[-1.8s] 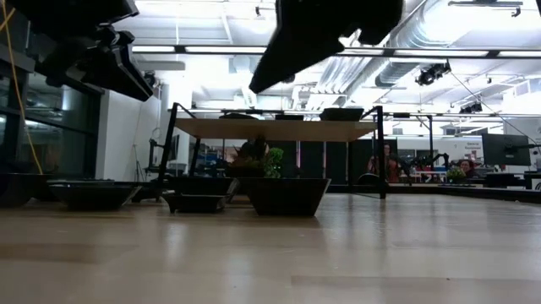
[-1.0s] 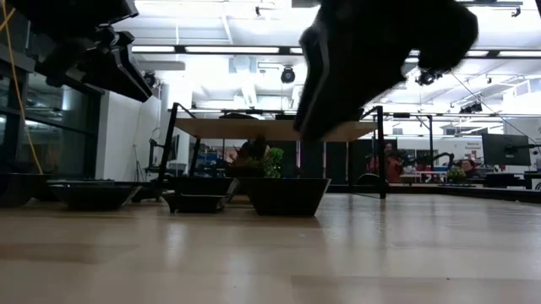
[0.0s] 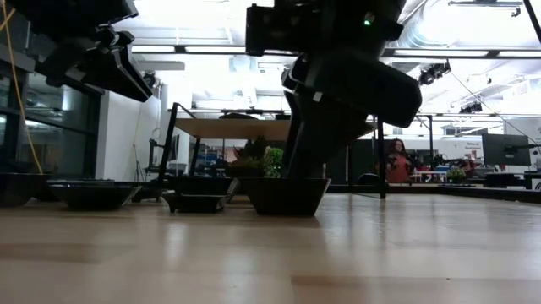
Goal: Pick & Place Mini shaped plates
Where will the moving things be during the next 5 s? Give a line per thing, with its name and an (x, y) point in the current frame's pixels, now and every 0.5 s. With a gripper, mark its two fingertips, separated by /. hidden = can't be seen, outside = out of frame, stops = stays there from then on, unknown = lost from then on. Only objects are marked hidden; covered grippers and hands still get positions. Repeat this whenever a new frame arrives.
black square bowl: (285, 196) (285, 196) (285, 196) (287, 194) (307, 124) (314, 117) (322, 84) (330, 51) (339, 60) (344, 75) (342, 94)
robot's left gripper: (151, 94)/(148, 98) (147, 111)/(143, 115) (150, 108)/(146, 112) (152, 100)/(148, 104) (151, 55)/(143, 56) (125, 45)/(115, 44) (109, 68)/(95, 69) (109, 71)/(95, 71) stops
robot's right gripper: (293, 181)/(288, 168) (291, 194)/(286, 182) (289, 190)/(287, 184) (290, 184)/(290, 184) (309, 114)/(309, 114) (318, 108)/(318, 108) (318, 109)/(318, 109) (336, 44)/(336, 44) (347, 45)/(347, 45) (350, 64)/(350, 64) (346, 86)/(346, 86)

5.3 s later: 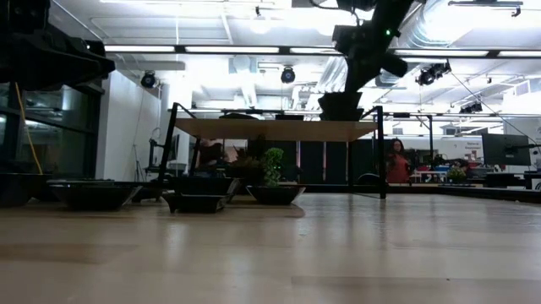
black square bowl: (340, 103) (341, 105) (340, 104) (340, 107) (341, 116) (341, 116) (341, 116) (341, 116) (341, 116) hidden hidden
robot's right gripper: (345, 96)/(345, 96) (344, 98)/(344, 98) (343, 98)/(343, 98) (344, 99)/(344, 98) (348, 99)/(346, 97) (342, 86)/(340, 84) (334, 58)/(329, 56) (318, 78)/(310, 76) (282, 123)/(278, 120) (274, 161)/(274, 156) (318, 184)/(307, 175)

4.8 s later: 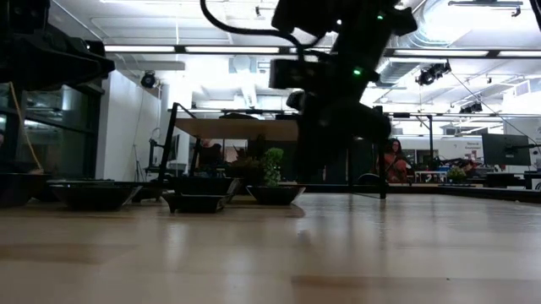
black rounded dish: (276, 194) (276, 194) (276, 194) (276, 194) (276, 194) (274, 194) (265, 181) (266, 106) (256, 40) (247, 15) (234, 28)
robot's right gripper: (300, 179)/(295, 172) (320, 185)/(304, 175) (309, 186)/(293, 176) (312, 203)/(297, 193) (300, 203)/(287, 190) (295, 198)/(293, 196) (298, 187)/(298, 187) (287, 122)/(287, 122) (264, 46)/(264, 46) (253, 18)/(253, 18) (239, 27)/(239, 27)

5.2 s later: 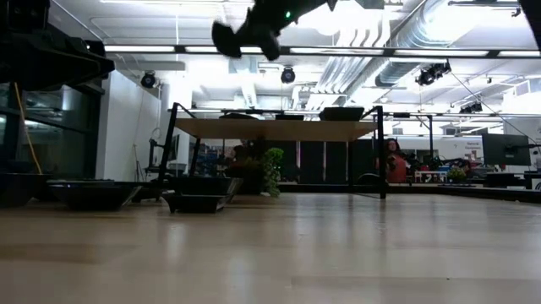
black rounded dish: (226, 41) (237, 87) (240, 105) (240, 111) (241, 116) stops
robot's right gripper: (231, 43)/(231, 42) (243, 91)/(243, 91) (246, 106)/(246, 106) (251, 113)/(250, 111) (253, 114)/(250, 109) (252, 114)/(249, 108) (252, 112)/(249, 106) (252, 96)/(249, 90) (254, 98)/(252, 93) (244, 86)/(238, 85) (203, 95)/(203, 91)

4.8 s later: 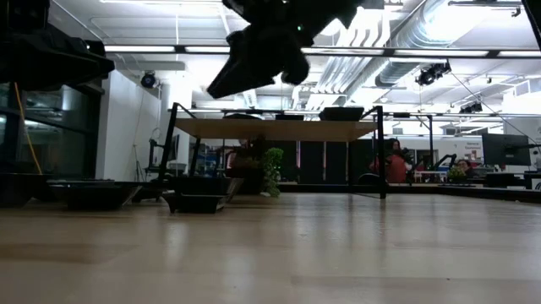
black square bowl: (206, 190) (206, 190) (206, 190) (206, 190) (206, 190) (206, 190) (206, 190) (205, 190) (205, 187) (212, 142) (242, 83)
robot's right gripper: (214, 93)/(211, 91) (210, 110)/(211, 107) (213, 113)/(213, 111) (259, 165)/(252, 160) (243, 156)/(233, 145) (235, 179)/(225, 167) (231, 181)/(221, 169) (231, 179)/(228, 176) (228, 176)/(228, 176) (229, 143)/(229, 143) (249, 72)/(249, 72)

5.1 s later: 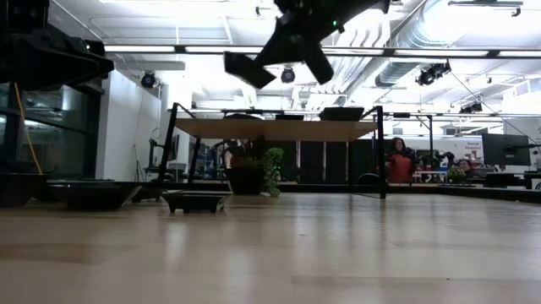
black square bowl: (249, 70) (287, 68) (315, 84) (333, 95) (339, 100) (341, 103) (341, 111) stops
robot's right gripper: (255, 63)/(255, 63) (289, 61)/(289, 61) (318, 80)/(318, 80) (334, 86)/(334, 86) (338, 93)/(338, 93) (340, 95)/(340, 95) (340, 95)/(339, 95) (341, 90)/(339, 86) (358, 51)/(358, 52) (379, 57)/(378, 57) (410, 47)/(410, 47)

